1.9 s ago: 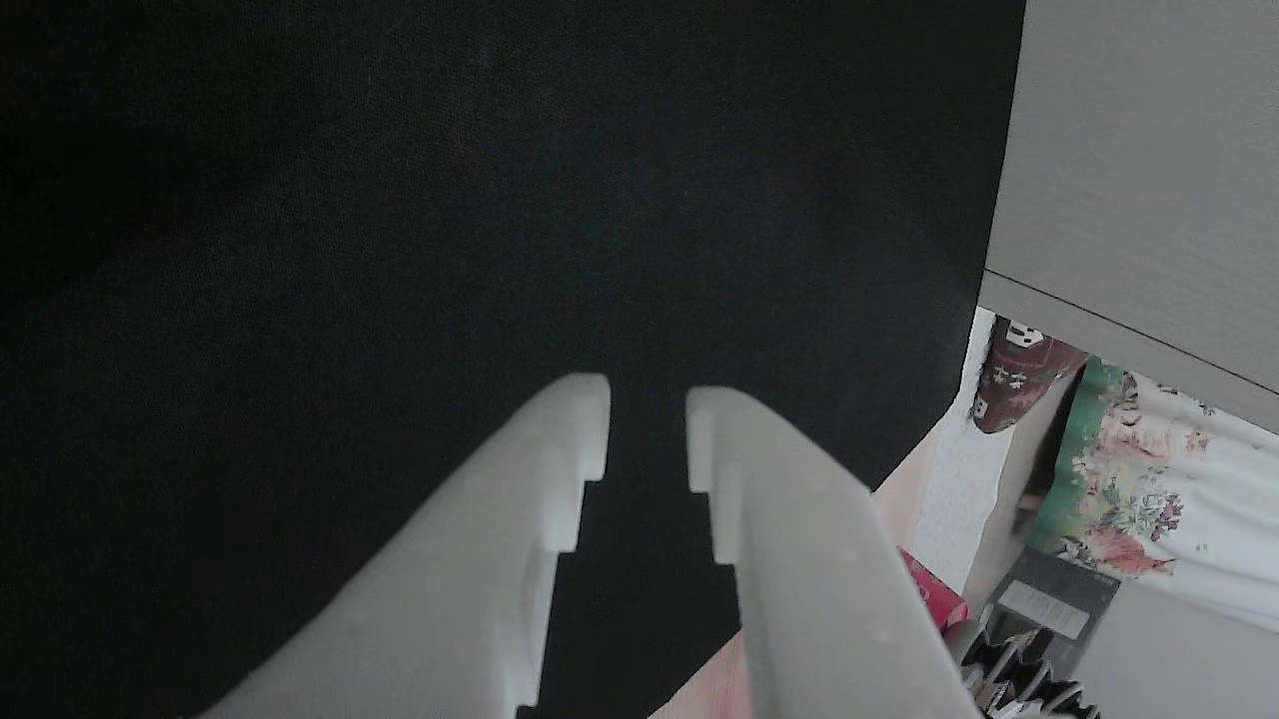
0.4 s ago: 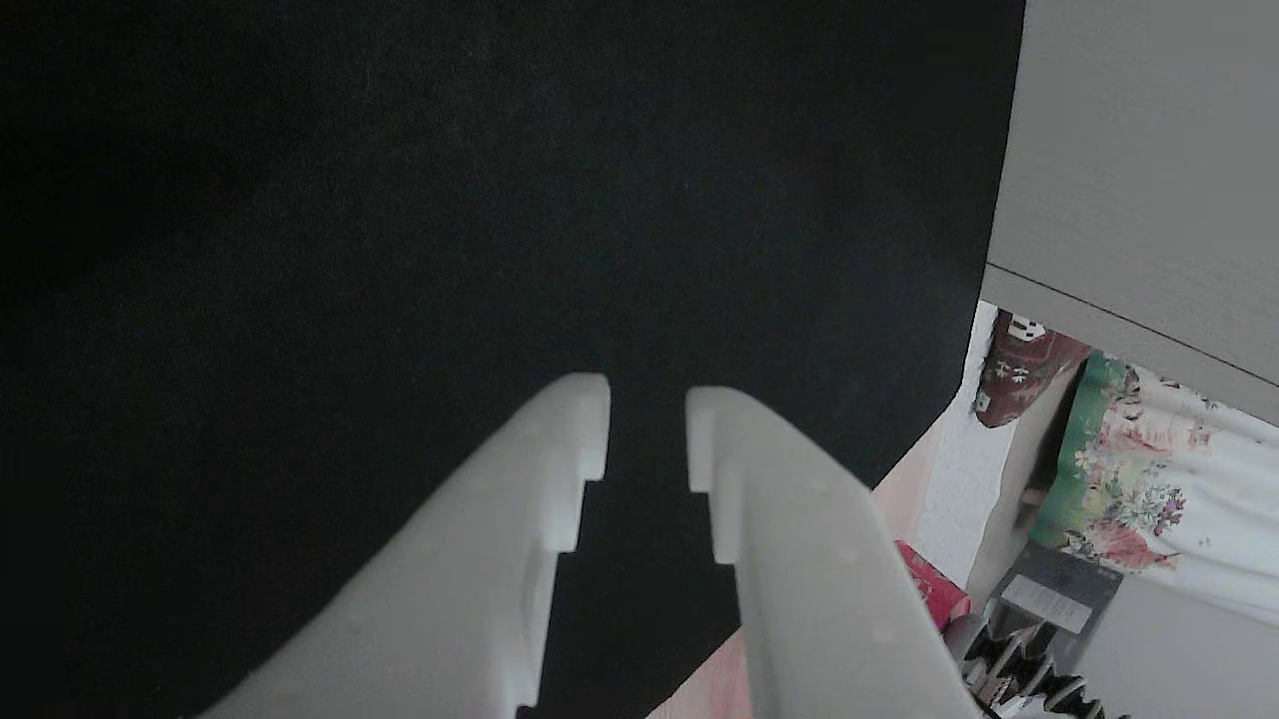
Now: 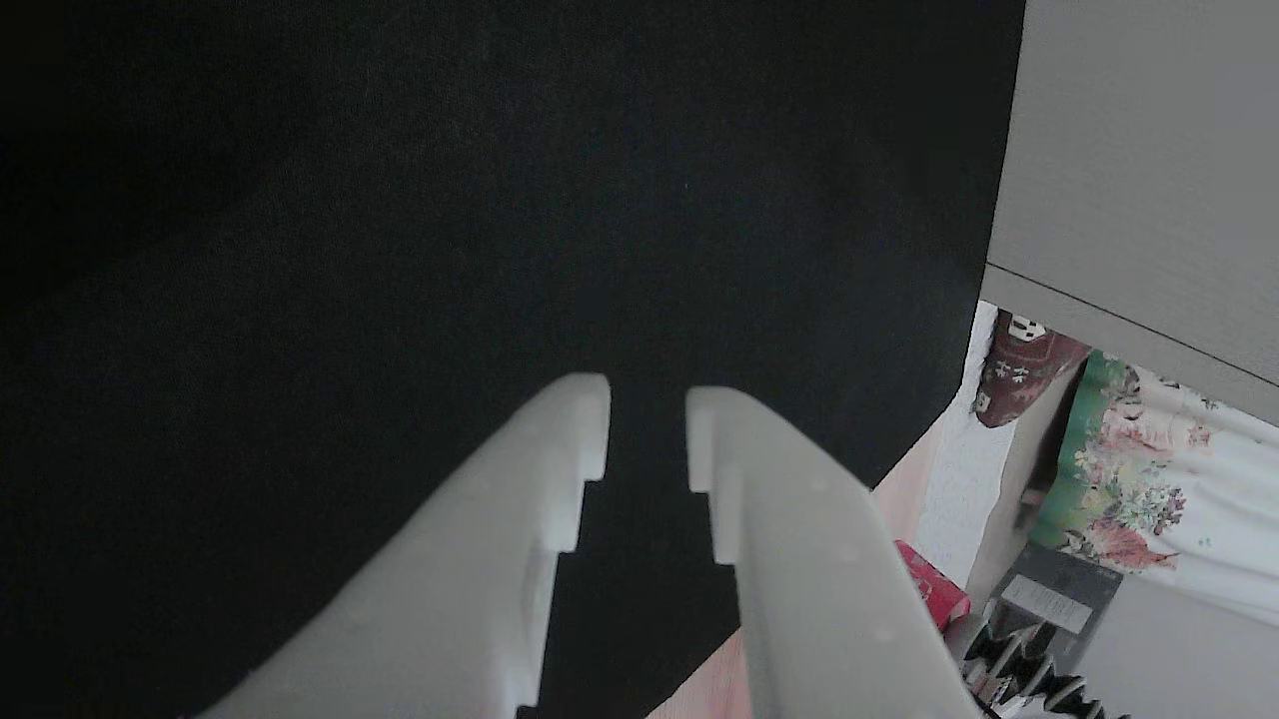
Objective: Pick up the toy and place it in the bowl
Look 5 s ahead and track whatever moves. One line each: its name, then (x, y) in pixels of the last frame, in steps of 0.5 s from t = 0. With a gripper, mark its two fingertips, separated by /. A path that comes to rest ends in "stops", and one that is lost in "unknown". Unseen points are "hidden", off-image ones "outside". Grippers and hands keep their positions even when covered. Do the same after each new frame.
pink toy meat block: hidden hidden hidden hidden hidden hidden hidden (486, 4) (500, 232) (526, 246) (553, 260)

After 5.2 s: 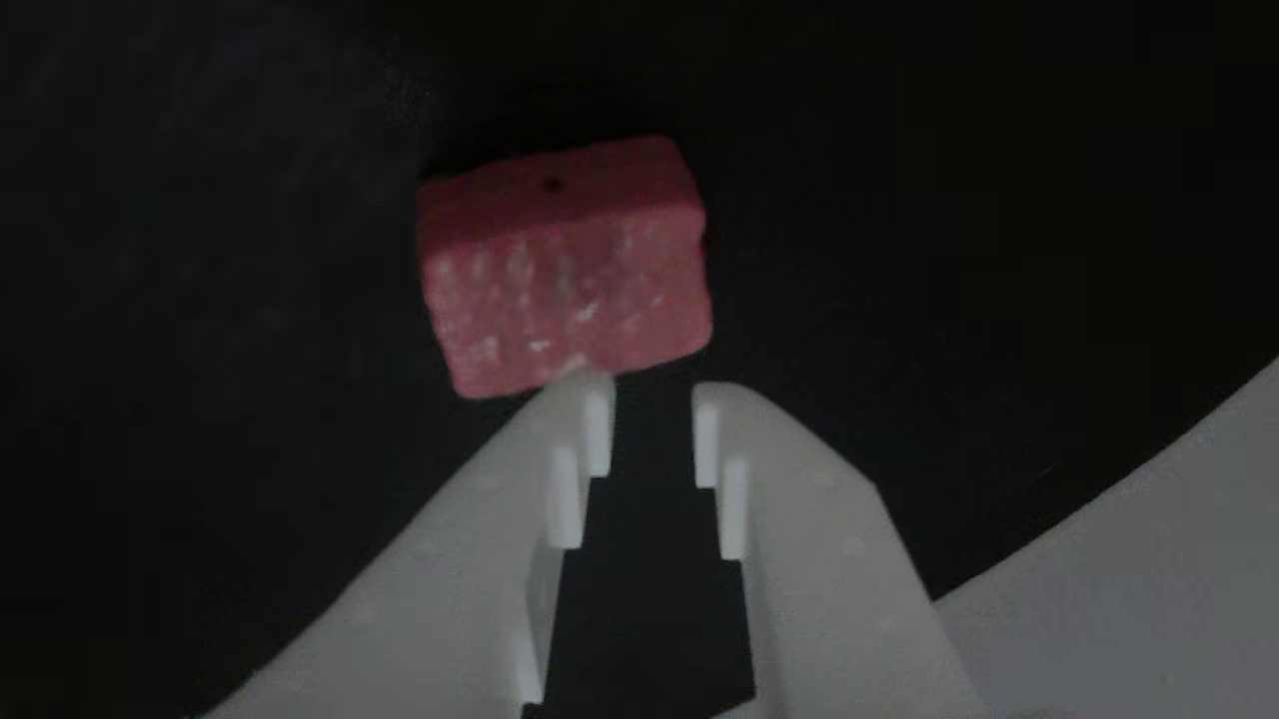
pink toy meat block: (564, 266) (630, 274) (679, 282) (817, 276) (887, 327) (917, 429) (921, 451) (909, 441) (862, 423) (775, 437) (773, 435)
white gripper: (598, 373)/(709, 387) (598, 373)/(709, 387) (598, 373)/(935, 385) (598, 373)/(1277, 471) (598, 373)/(1277, 471) (598, 373)/(1277, 471) (598, 373)/(1212, 443) (598, 373)/(1114, 411) (596, 373)/(1053, 402) (589, 373)/(955, 397) (589, 373)/(953, 397)

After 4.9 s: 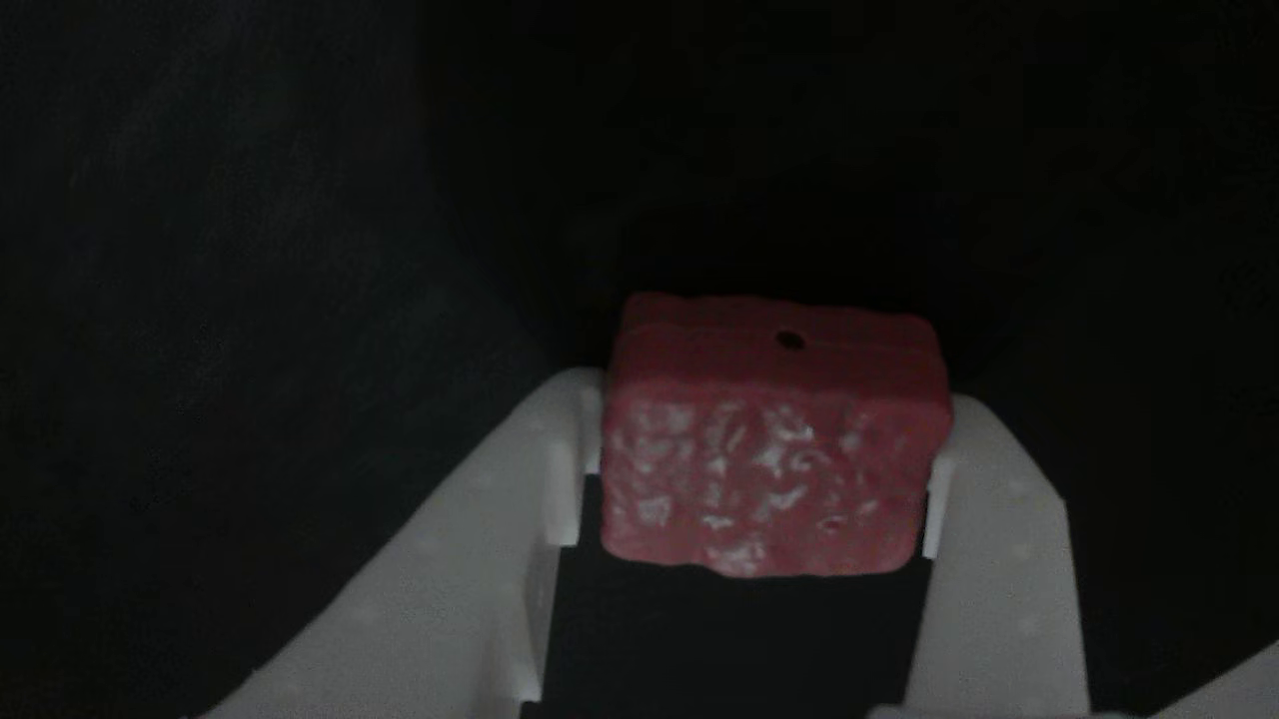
pink toy meat block: (773, 435) (772, 433) (769, 435) (771, 433) (775, 423) (580, 164) hidden hidden hidden hidden hidden
white gripper: (589, 373)/(953, 397) (589, 373)/(952, 399) (587, 374)/(948, 402) (587, 376)/(955, 401) (591, 377)/(974, 395) (592, 377)/(803, 389) (592, 379)/(726, 392) (592, 379)/(715, 393) stops

